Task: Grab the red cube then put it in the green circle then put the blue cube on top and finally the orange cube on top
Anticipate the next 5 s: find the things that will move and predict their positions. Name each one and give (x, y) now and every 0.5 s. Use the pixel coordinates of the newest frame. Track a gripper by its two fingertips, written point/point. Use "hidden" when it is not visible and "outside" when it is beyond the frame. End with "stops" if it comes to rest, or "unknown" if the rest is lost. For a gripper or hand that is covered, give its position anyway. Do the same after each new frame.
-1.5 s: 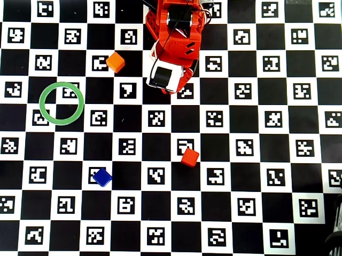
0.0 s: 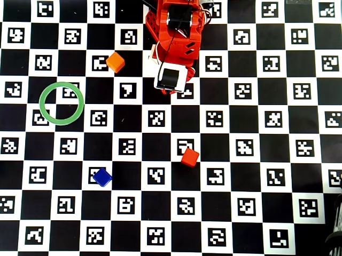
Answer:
red robot gripper: (167, 93)/(171, 92) (167, 93)/(171, 92) (167, 93)/(171, 92) (167, 91)/(171, 91) (168, 90)/(171, 89) (170, 102)/(174, 96) (176, 134)/(183, 115) (183, 166)/(191, 135) (186, 182)/(194, 145) (185, 188)/(193, 149) (179, 187)/(193, 149)

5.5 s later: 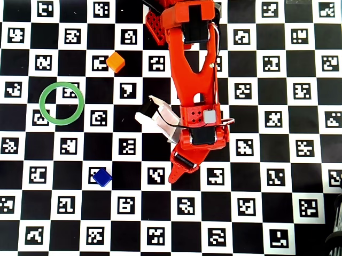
red cube: hidden hidden hidden hidden hidden (78, 97) (68, 93) (63, 97) (61, 100) stops
red robot gripper: (171, 182)/(193, 150) (178, 176)/(193, 150) (183, 164)/(189, 150) (174, 162)/(179, 149) (124, 135)/(127, 121) (77, 105)/(79, 91) (67, 101)/(69, 86) (62, 105)/(64, 90) (60, 108)/(61, 93) (58, 113)/(60, 94) (54, 121)/(59, 92)

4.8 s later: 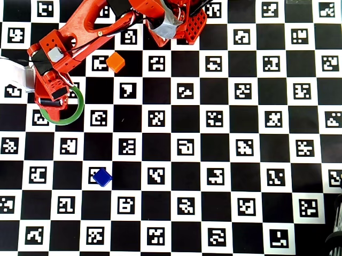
red robot gripper: (56, 120)/(60, 93) (52, 123)/(58, 90) (58, 125)/(64, 89) (75, 135)/(82, 97) (92, 167)/(100, 130) (101, 196)/(107, 160) (101, 204)/(106, 168) (95, 206)/(106, 169) (86, 206)/(106, 170) (78, 202)/(107, 171) (77, 200)/(107, 171)

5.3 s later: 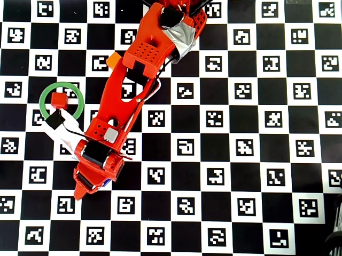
blue cube: (102, 177) (102, 178) (102, 178) hidden (72, 107) (65, 90) (61, 85) (56, 92) (56, 96) (57, 97) (57, 99)
red robot gripper: (76, 199)/(107, 171) (96, 183)/(107, 172) (95, 179)/(105, 167) (86, 152)/(91, 138) (71, 114)/(74, 100) (63, 98)/(66, 83) (59, 93)/(62, 78) (55, 100)/(58, 85) (54, 103)/(58, 89) (54, 105)/(58, 90) (55, 106)/(59, 92)

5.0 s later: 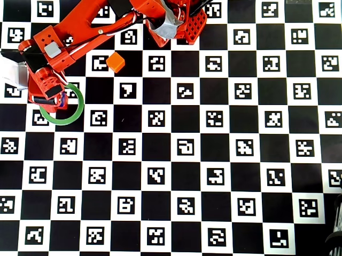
red robot gripper: (55, 106)/(59, 92) (57, 106)/(60, 91) (58, 126)/(59, 90) (60, 115)/(63, 78) (85, 95)/(89, 58) (104, 90)/(105, 54) (109, 86)/(110, 52) (110, 87)/(112, 54) (120, 87)/(112, 54) (130, 87)/(111, 55) (134, 85)/(111, 55)

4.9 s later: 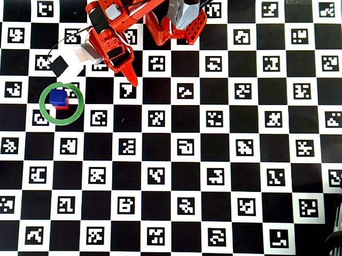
orange cube: hidden hidden hidden hidden (61, 75) (49, 85) (54, 91) (57, 90) stops
red robot gripper: (136, 86)/(111, 55) (129, 79)/(111, 55) (117, 69)/(109, 56) (96, 74)/(91, 60) (61, 83)/(60, 68) (48, 92)/(50, 78) (53, 99)/(55, 84) (56, 98)/(58, 83) stops

